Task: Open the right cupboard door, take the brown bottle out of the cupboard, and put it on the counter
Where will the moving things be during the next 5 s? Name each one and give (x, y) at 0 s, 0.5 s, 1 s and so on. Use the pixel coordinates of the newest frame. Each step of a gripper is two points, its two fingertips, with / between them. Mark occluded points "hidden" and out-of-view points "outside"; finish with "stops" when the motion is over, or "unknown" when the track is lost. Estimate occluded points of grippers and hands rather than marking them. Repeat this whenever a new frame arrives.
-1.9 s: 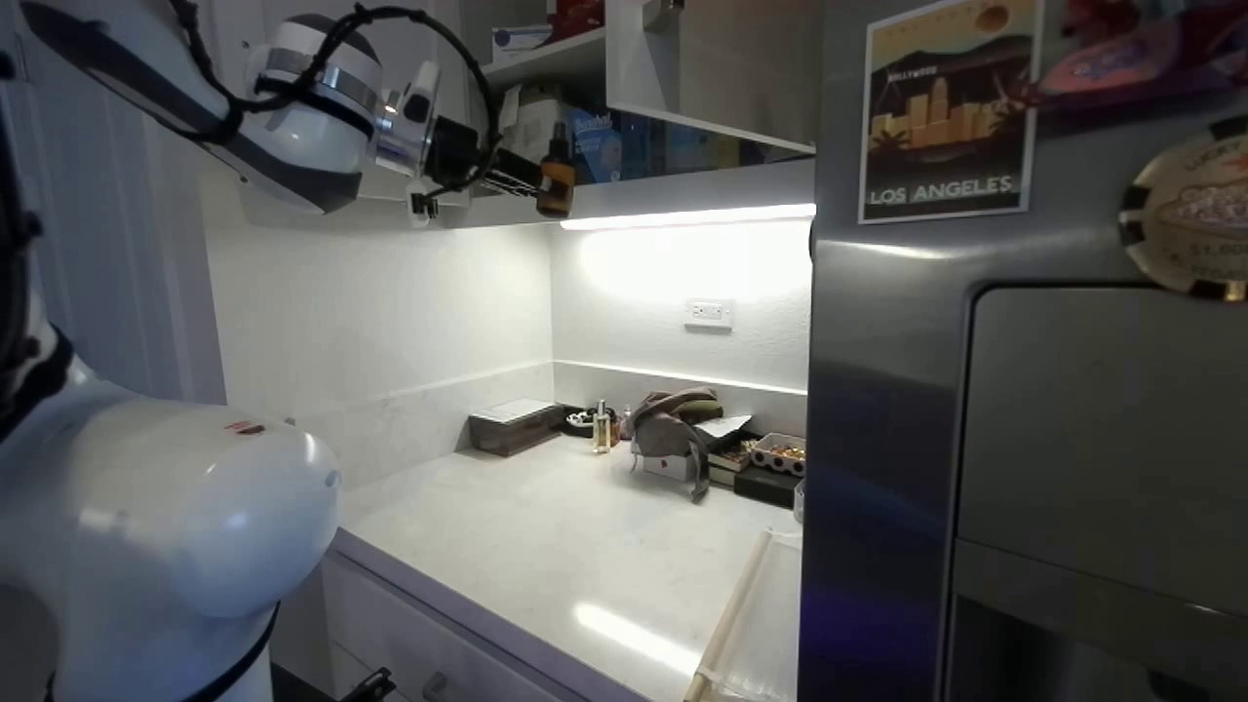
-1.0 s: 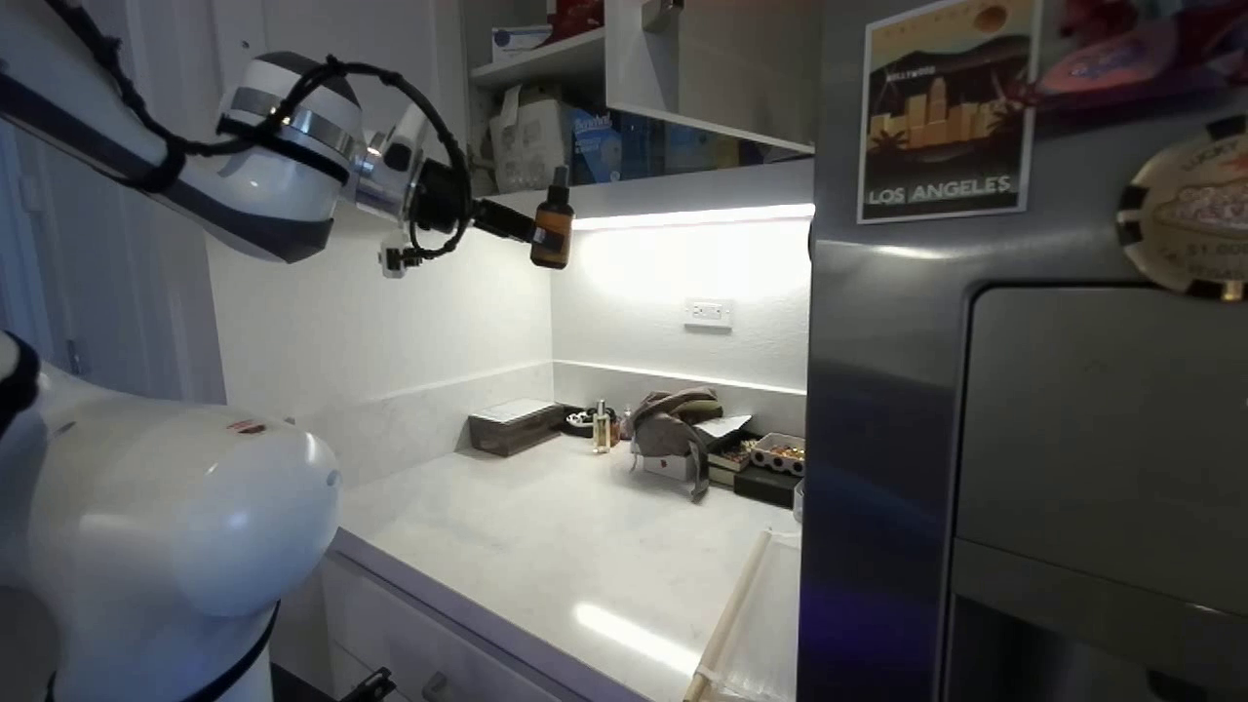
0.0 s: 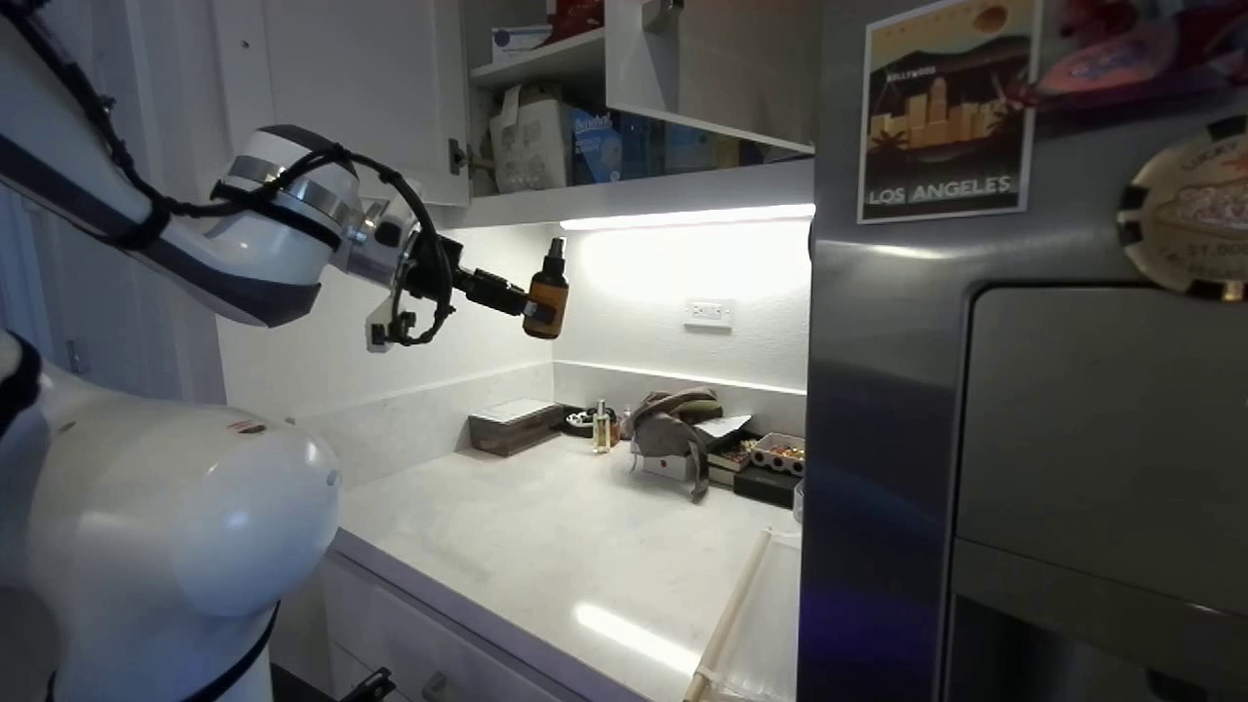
brown spray bottle: (546, 296) (557, 331) (569, 372) (571, 375) (569, 380) (565, 398) (562, 422) (569, 449) (577, 476) (581, 490) (584, 499)
gripper: (552, 316)/(547, 311) (562, 350)/(558, 344) (573, 393)/(571, 386) (573, 395)/(572, 389) (572, 402)/(570, 396) (569, 421)/(571, 414) (563, 442)/(568, 432) (569, 472)/(575, 463) (576, 498)/(583, 490) (580, 518)/(587, 509) (584, 530)/(591, 520)

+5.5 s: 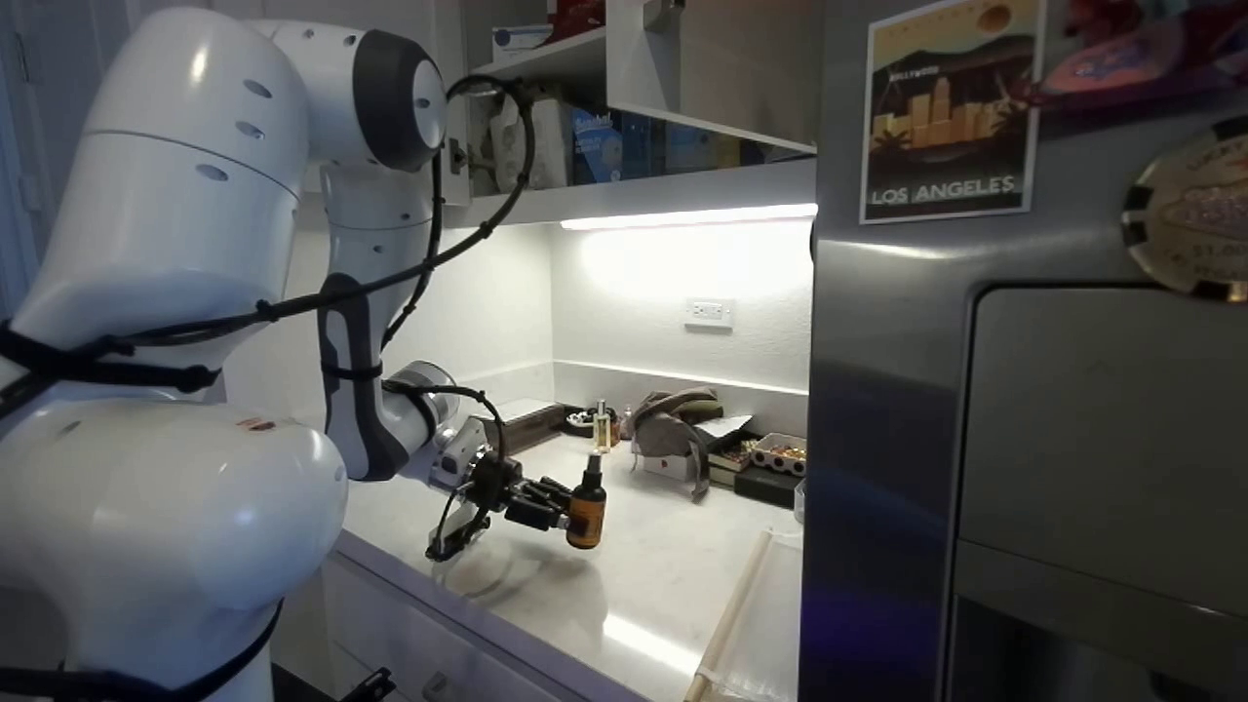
gripper: (586, 530)/(593, 520) (578, 530)/(591, 514) (576, 529)/(590, 512) (579, 523)/(593, 506) (589, 506)/(602, 489) (592, 491)/(604, 473) (597, 454)/(606, 443) (614, 406)/(617, 404) (637, 403)/(624, 404) (613, 364)/(590, 375) (588, 325)/(552, 345)

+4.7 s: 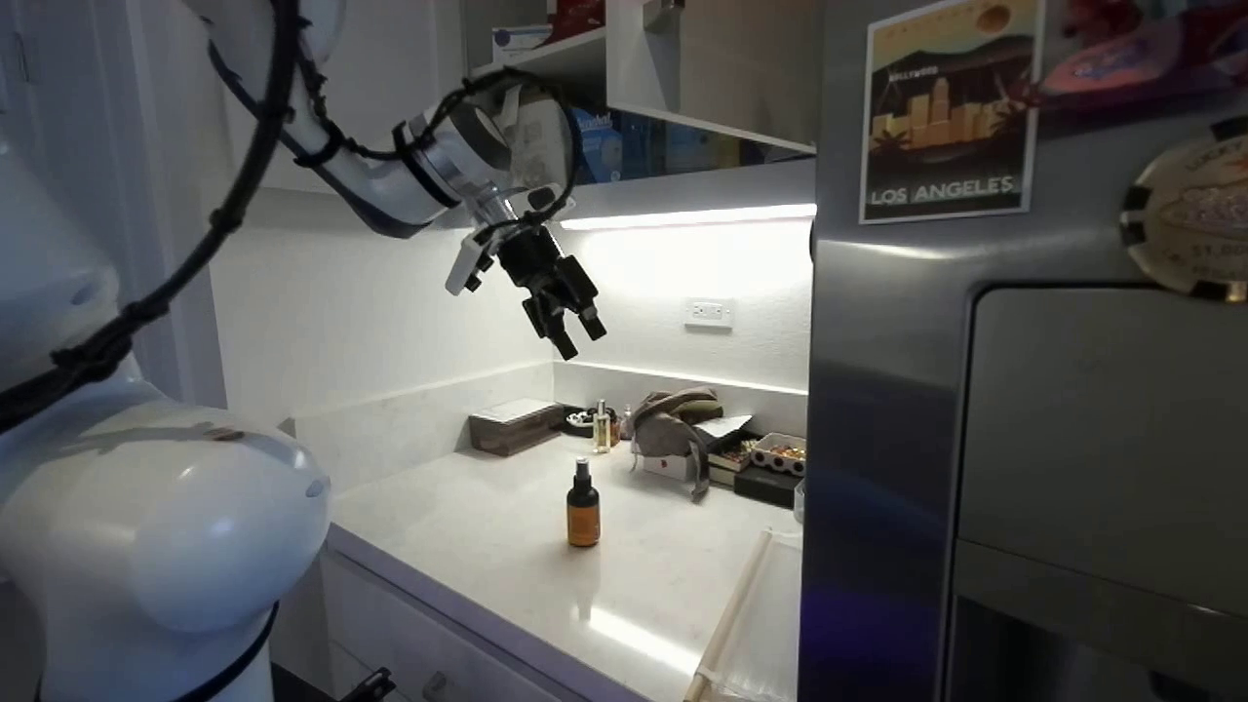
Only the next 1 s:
gripper: (600, 339)/(573, 357) (578, 318)/(530, 337) (556, 297)/(490, 315)

